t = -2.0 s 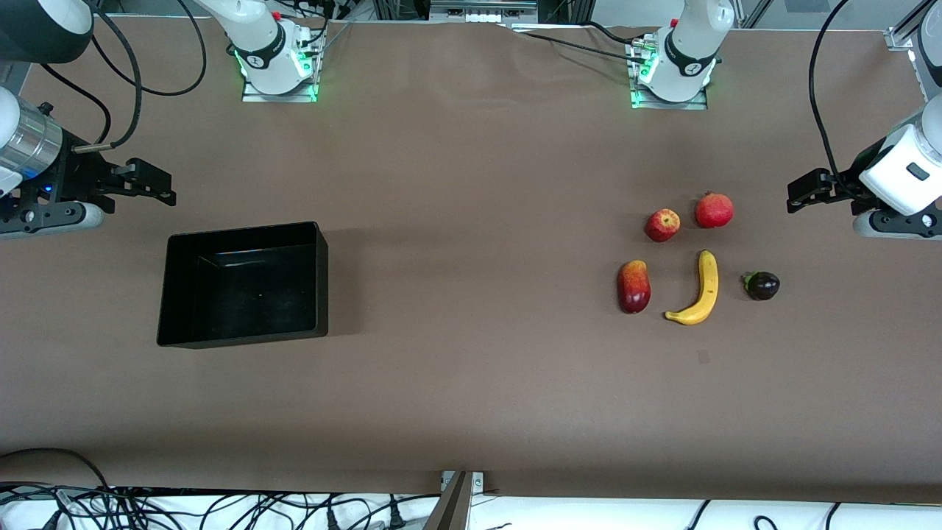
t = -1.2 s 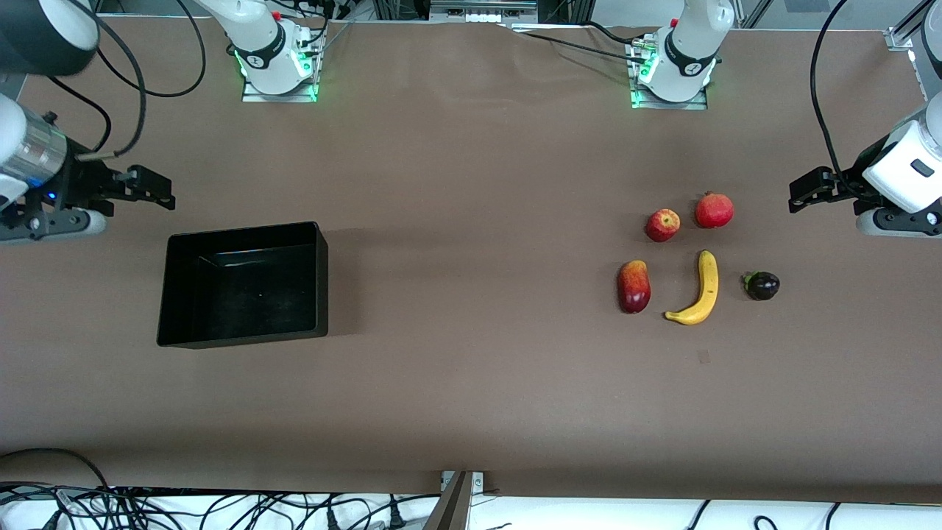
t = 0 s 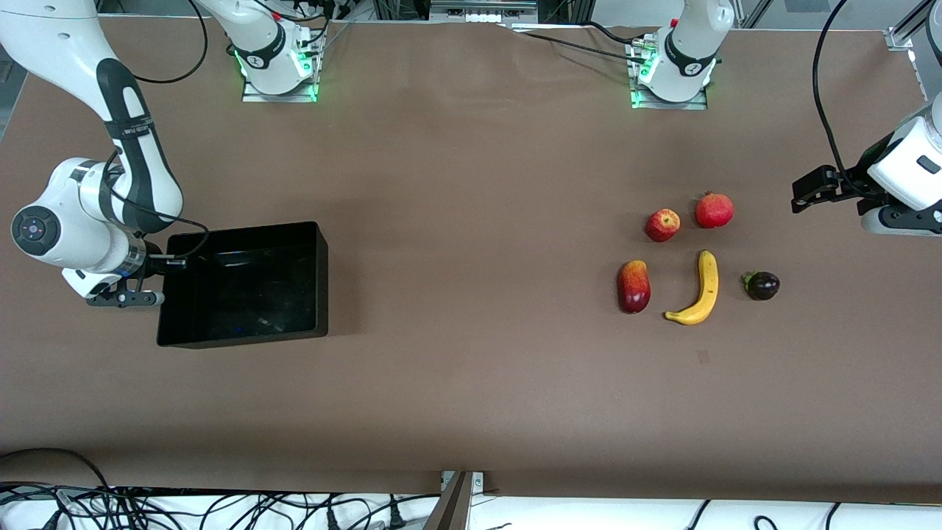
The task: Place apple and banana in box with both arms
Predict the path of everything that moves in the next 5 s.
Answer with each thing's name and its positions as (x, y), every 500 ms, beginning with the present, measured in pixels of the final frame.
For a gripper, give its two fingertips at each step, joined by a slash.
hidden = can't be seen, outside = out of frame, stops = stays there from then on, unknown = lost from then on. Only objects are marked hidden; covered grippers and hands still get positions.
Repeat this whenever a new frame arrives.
black box: (243, 284) (246, 289) (293, 296) (412, 285) (524, 274) (552, 259) stops
robot's left gripper: (796, 208)/(856, 210) (797, 208)/(858, 210) (797, 208)/(858, 210) (798, 208)/(858, 210) (794, 210)/(853, 212) (754, 226)/(805, 228) (701, 225)/(748, 224) (663, 228)/(704, 223) (650, 227)/(688, 221) (644, 229)/(673, 224) (662, 227)/(693, 221)
robot's right gripper: (162, 271)/(194, 271) (182, 274)/(184, 274) (220, 287)/(221, 286) (353, 256)/(354, 256) (449, 245)/(451, 245) (485, 229)/(487, 229) (477, 234)/(496, 235) (397, 249)/(444, 251) (234, 236)/(286, 236) (170, 191)/(223, 192) (145, 187)/(198, 186)

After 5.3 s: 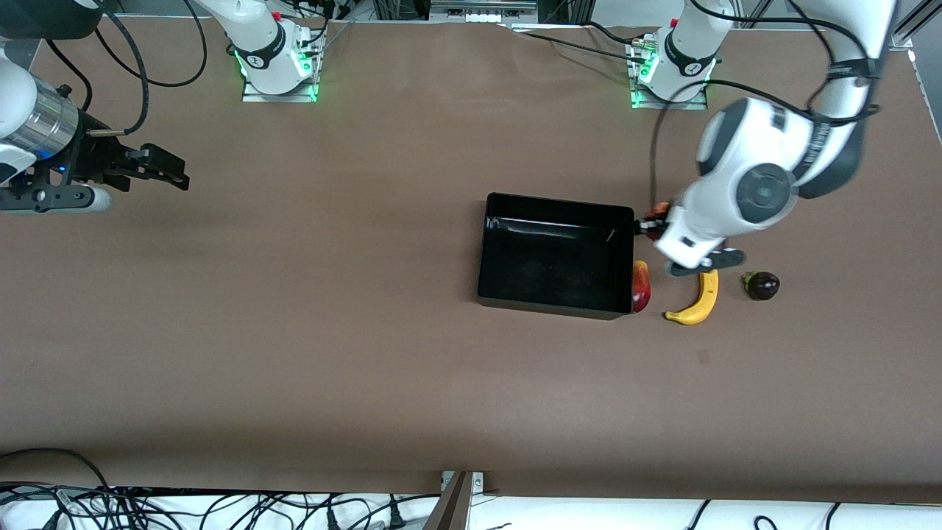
small red apple: (661, 221) (630, 232) (598, 243) (590, 246) stops
yellow banana: (701, 290) (701, 290) (701, 290) (701, 290) (701, 290) (700, 290) (708, 289) (702, 282) (590, 254) (536, 248) (538, 260)
robot's left gripper: (640, 229)/(674, 221) (573, 247)/(602, 238) (572, 249)/(606, 239) (628, 254)/(671, 242) (698, 277)/(742, 286) (689, 290)/(726, 307) (700, 291)/(713, 297) (726, 286)/(742, 291) (605, 257)/(622, 258) (529, 233)/(544, 233) (540, 254)/(554, 253)
robot's right gripper: (131, 187)/(185, 185) (118, 186)/(175, 185) (116, 189)/(175, 187) (114, 206)/(174, 204) stops

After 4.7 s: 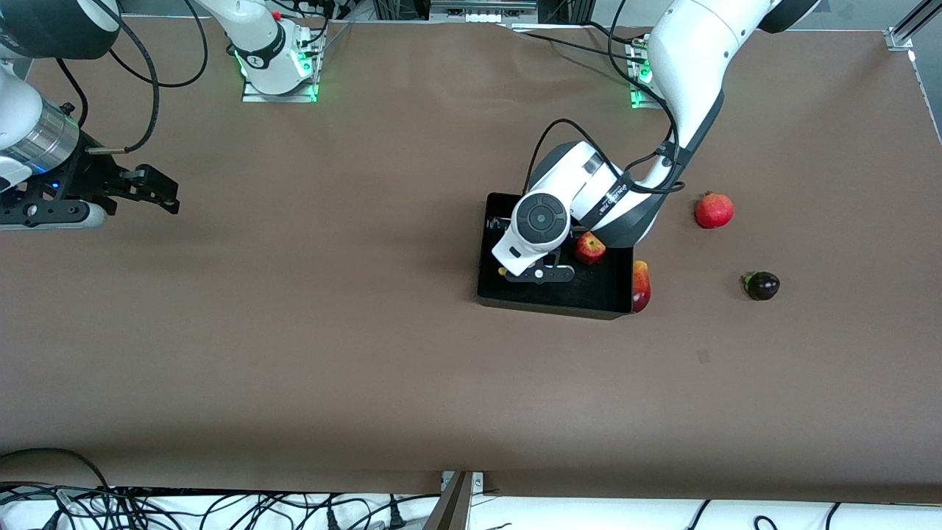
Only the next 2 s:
robot's left gripper: (530, 236)/(544, 236) (546, 265)/(560, 264) (536, 269)/(567, 265) (638, 262)/(690, 263) (767, 216)/(830, 224)

